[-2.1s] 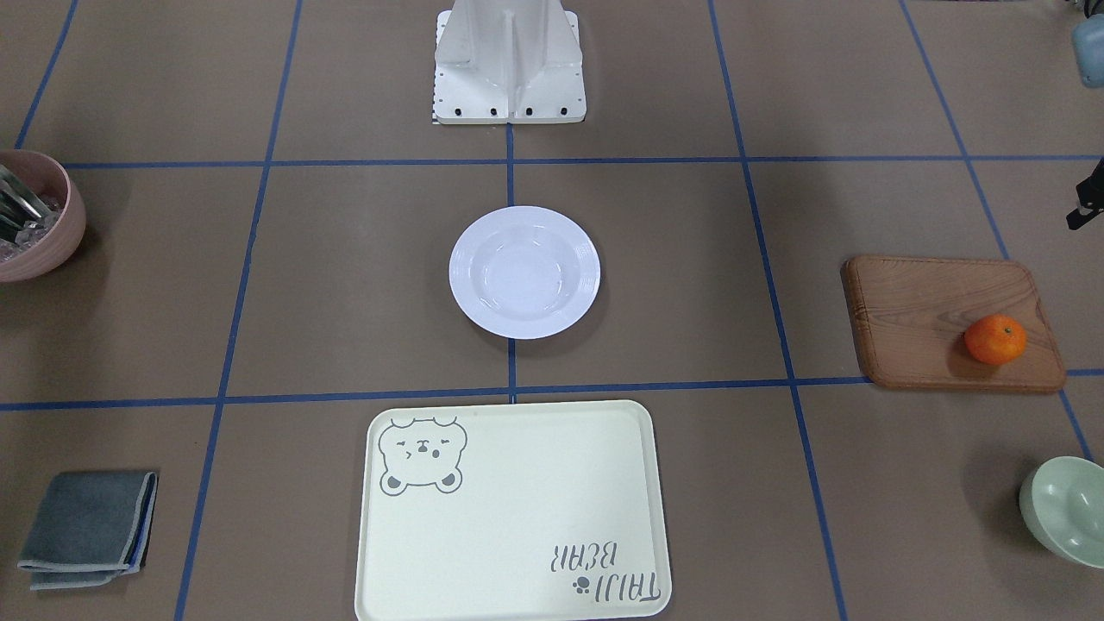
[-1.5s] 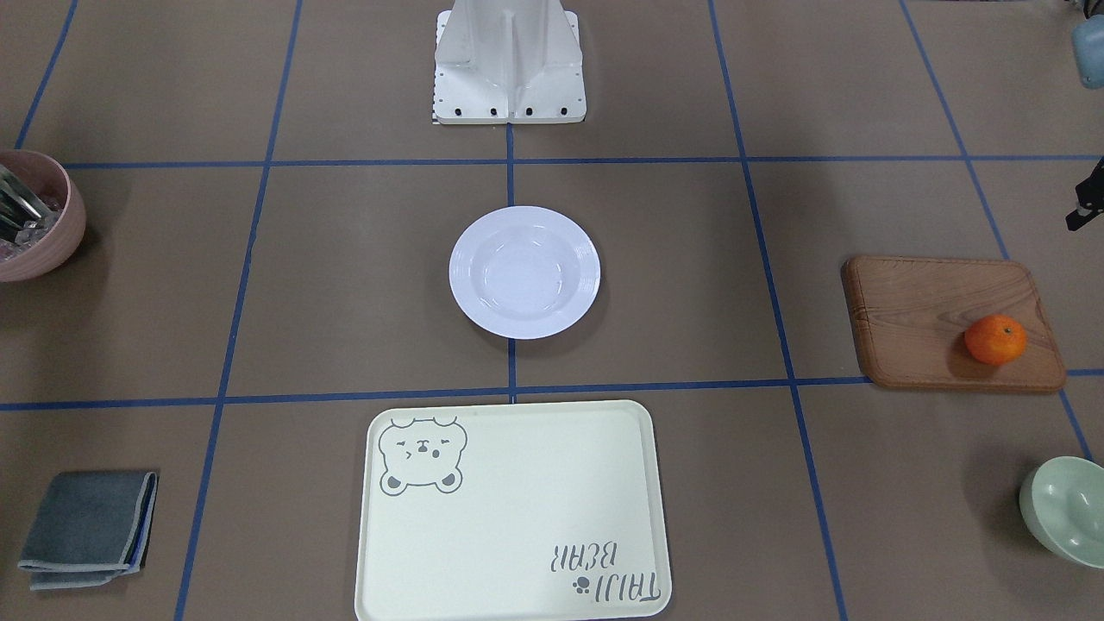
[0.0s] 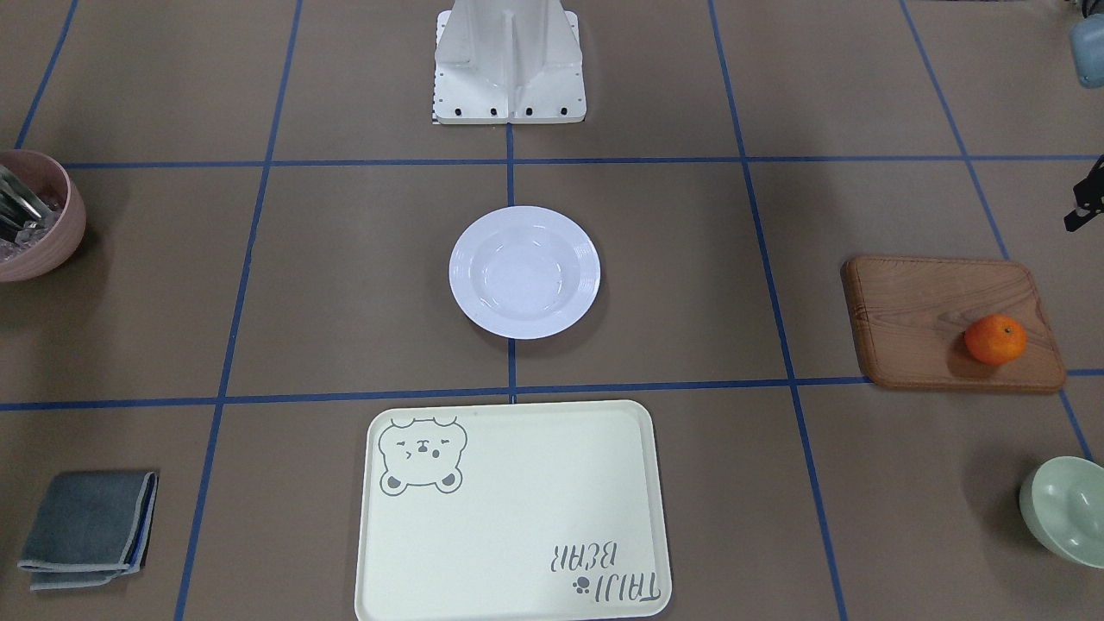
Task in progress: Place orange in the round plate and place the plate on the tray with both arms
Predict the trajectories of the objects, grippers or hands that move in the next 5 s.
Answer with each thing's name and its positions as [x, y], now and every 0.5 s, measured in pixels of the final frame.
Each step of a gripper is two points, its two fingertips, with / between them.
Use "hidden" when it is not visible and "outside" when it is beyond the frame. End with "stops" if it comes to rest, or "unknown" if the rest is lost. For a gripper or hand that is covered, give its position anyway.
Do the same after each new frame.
orange: [995, 340] [995, 340] [995, 340] [995, 340] [995, 340] [994, 341] [993, 343] [991, 344] [920, 336] [797, 321] [649, 289]
robot's left gripper: outside/[1073, 226] outside/[1071, 235] outside/[1041, 268] [1078, 311]/[1014, 303] [1054, 324]/[991, 319] [1045, 341]/[984, 336] [1032, 342]/[971, 338] [1023, 343]/[974, 340] [994, 345]/[946, 343] [849, 317]/[801, 323] [671, 280]/[622, 290]

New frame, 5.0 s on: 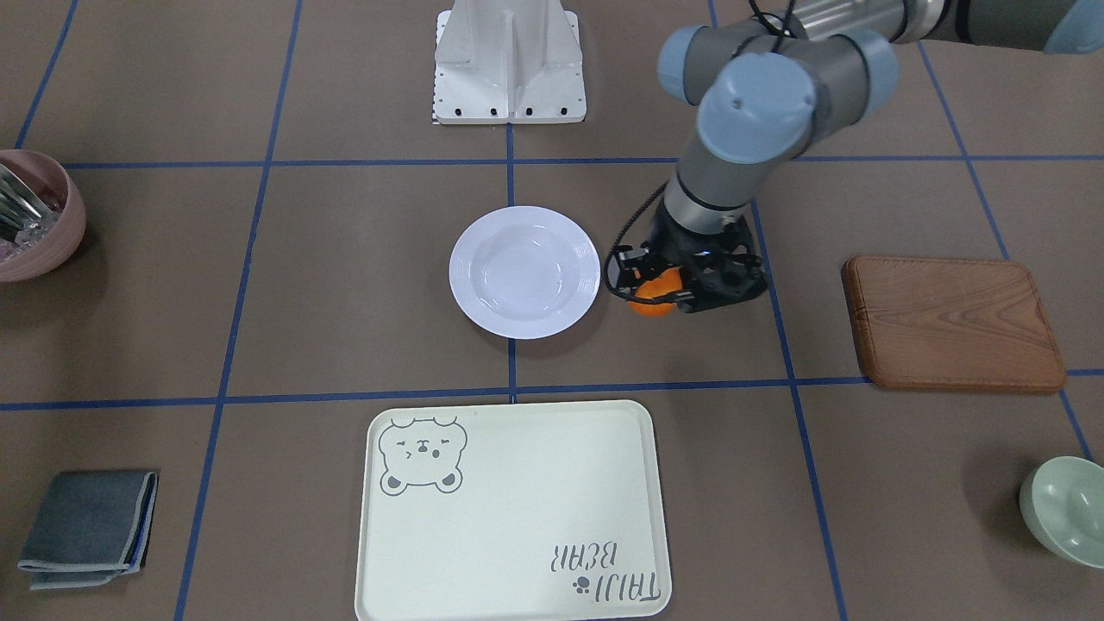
orange: [654, 290] [602, 281] [551, 272] [524, 270] [521, 274] stops
robot's left gripper: [682, 283]/[634, 293] [590, 256]/[543, 266] [555, 260]/[510, 270] [549, 264]/[505, 273] [553, 265]/[499, 275] [566, 256]/[506, 265] [673, 254]/[608, 258] [825, 283]/[755, 282] [911, 297]/[837, 293] stops
robot's right gripper: outside outside outside outside outside outside [139, 305]/[72, 314] [305, 280]/[250, 287] [406, 257]/[357, 270] [446, 252]/[407, 266] [470, 249]/[438, 262]

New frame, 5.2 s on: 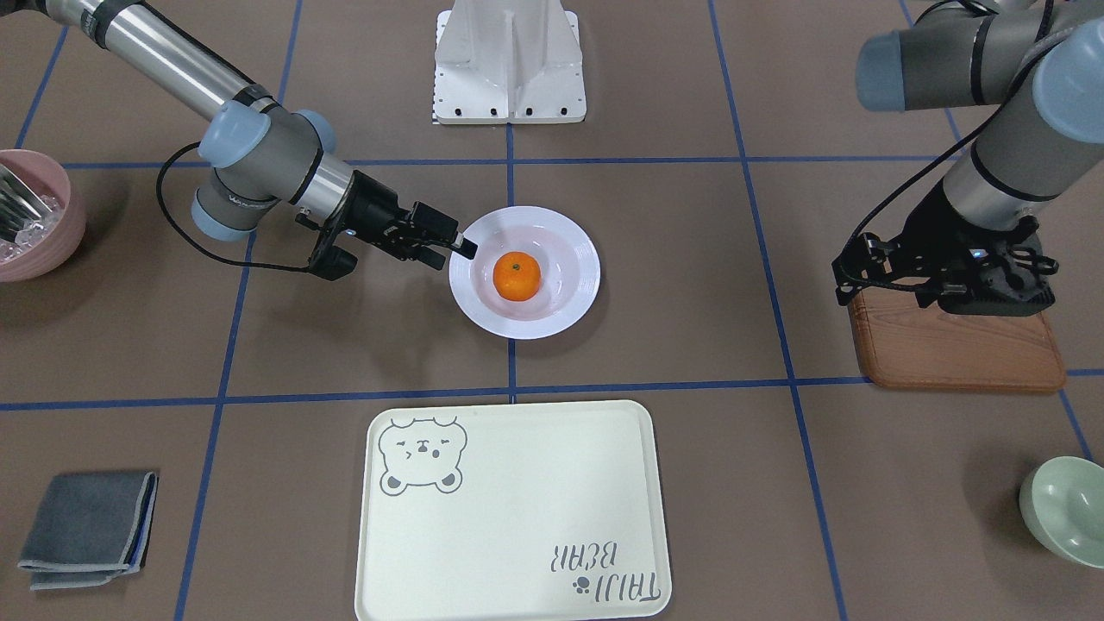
orange: [516, 276] [516, 276] [516, 276] [516, 276] [516, 276] [516, 276] [518, 279] [521, 282] [525, 284] [532, 284] [538, 283]
robot's right gripper: [475, 252]/[445, 263] [471, 256]/[443, 266] [472, 263]/[443, 270] [479, 258]/[450, 265] [481, 257]/[454, 263] [483, 255]/[458, 261] [485, 254]/[463, 259] [478, 255]/[470, 257] [475, 254]/[472, 255] [474, 248]/[473, 249] [464, 242]/[463, 243]

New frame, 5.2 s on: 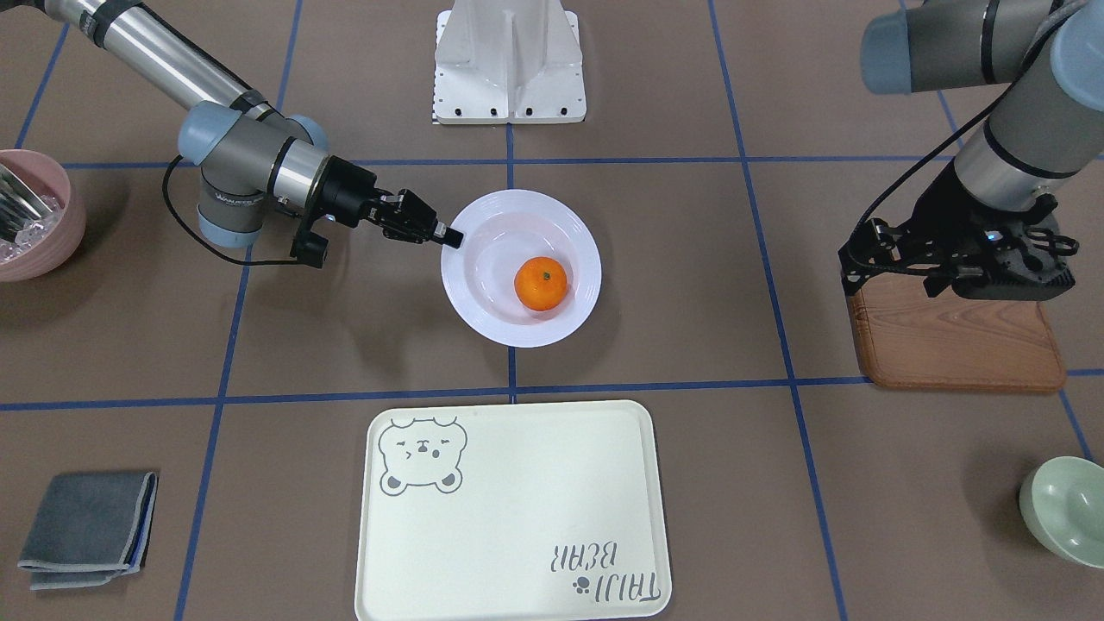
orange: [542, 283] [528, 354] [514, 425] [505, 481] [512, 495] [519, 509] [518, 510] [514, 507] stops
white round plate: [521, 267] [512, 335] [502, 403] [497, 457] [505, 471] [512, 485] stops
robot's left gripper: [925, 290]/[849, 288] [937, 291]/[861, 289] [946, 288]/[869, 287] [961, 272]/[882, 273] [968, 271]/[888, 272] [971, 271]/[891, 272] [976, 273]/[895, 274] [979, 275]/[898, 275] [980, 275]/[899, 275] [1011, 285]/[926, 280] [1071, 307]/[980, 295]
robot's right gripper: [462, 241]/[461, 242] [457, 272]/[457, 273] [469, 345]/[468, 346] [453, 396]/[452, 396] [466, 414]/[465, 414] [482, 416]/[481, 415] [483, 415]/[481, 414] [468, 376]/[453, 372] [432, 298]/[412, 304] [362, 307]/[321, 322] [233, 347]/[170, 369]

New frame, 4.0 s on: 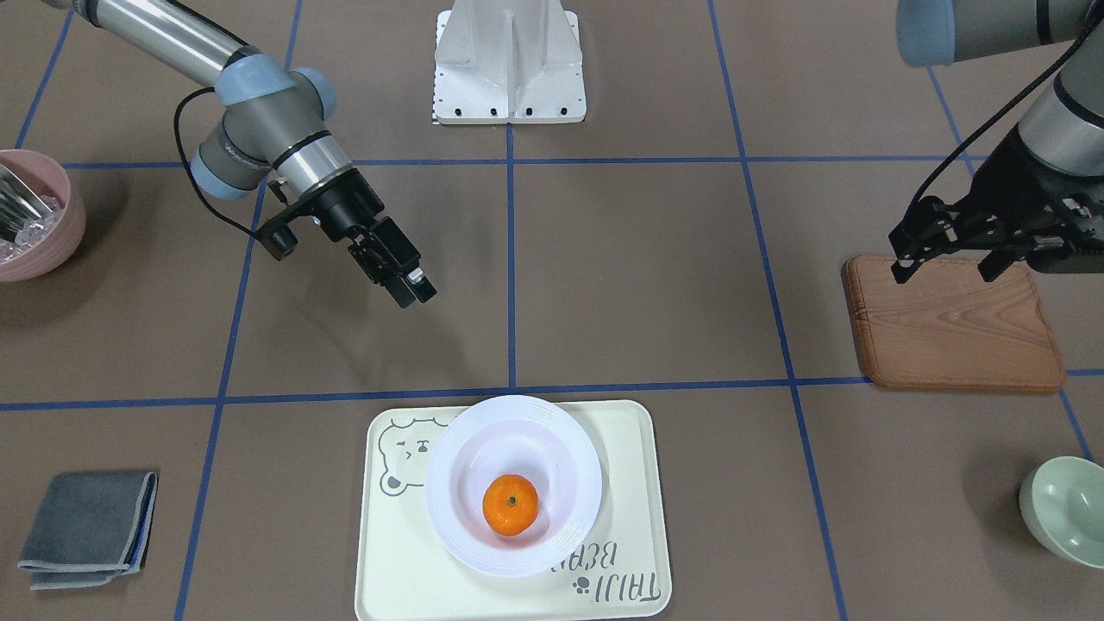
robot's left gripper: [980, 275]/[899, 275] [1010, 284]/[924, 279] [1069, 306]/[978, 295] outside/[1076, 292] outside/[1097, 269] outside/[1095, 247] outside/[1096, 244] outside outside outside outside
robot's right gripper: [433, 299]/[413, 304] [363, 305]/[323, 321] [237, 347]/[174, 368] [39, 352]/outside outside outside outside outside outside outside outside

